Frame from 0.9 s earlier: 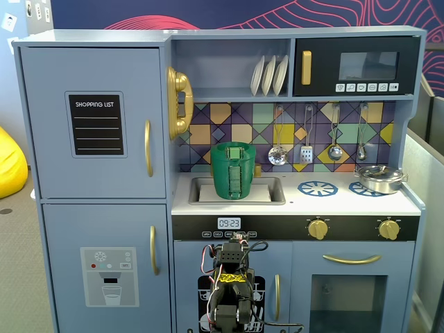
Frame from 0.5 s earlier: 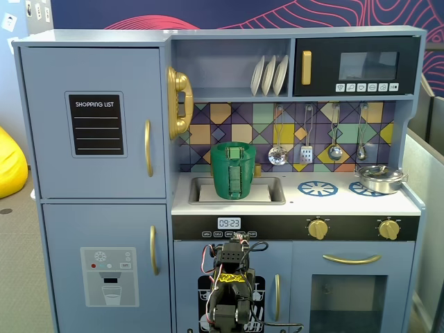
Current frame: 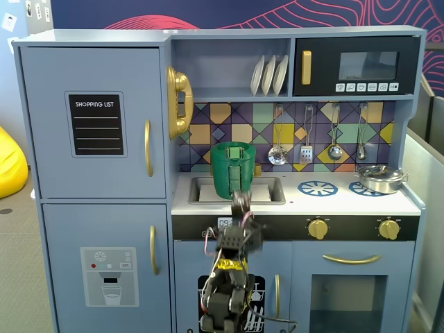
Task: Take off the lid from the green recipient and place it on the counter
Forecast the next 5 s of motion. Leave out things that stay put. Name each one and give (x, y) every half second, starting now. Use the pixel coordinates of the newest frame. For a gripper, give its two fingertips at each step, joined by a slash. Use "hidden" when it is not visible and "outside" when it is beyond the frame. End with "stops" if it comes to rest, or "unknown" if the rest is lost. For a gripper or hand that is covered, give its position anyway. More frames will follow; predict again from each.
round green lid: (233, 151) (233, 151) (233, 151) (233, 151) (244, 147) (258, 142) (273, 137) (309, 160) (322, 189) (322, 194) (321, 194)
robot gripper: (237, 220)/(255, 221) (226, 170)/(248, 170) (226, 154)/(247, 154) (227, 153)/(244, 153) (236, 149)/(251, 149) (248, 144)/(262, 145) (259, 140)/(272, 140) (292, 162)/(305, 163) (306, 187)/(319, 189) (303, 192)/(319, 194) (270, 190)/(288, 192)

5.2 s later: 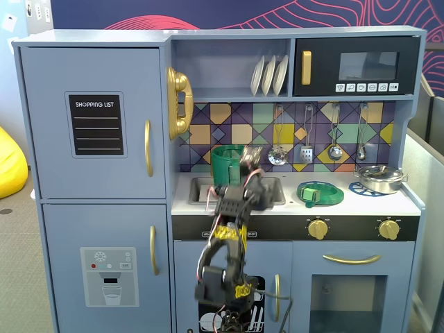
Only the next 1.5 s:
robot gripper: (255, 189)/(273, 191) (230, 226)/(246, 227) (227, 243)/(237, 243) (230, 244)/(237, 244)

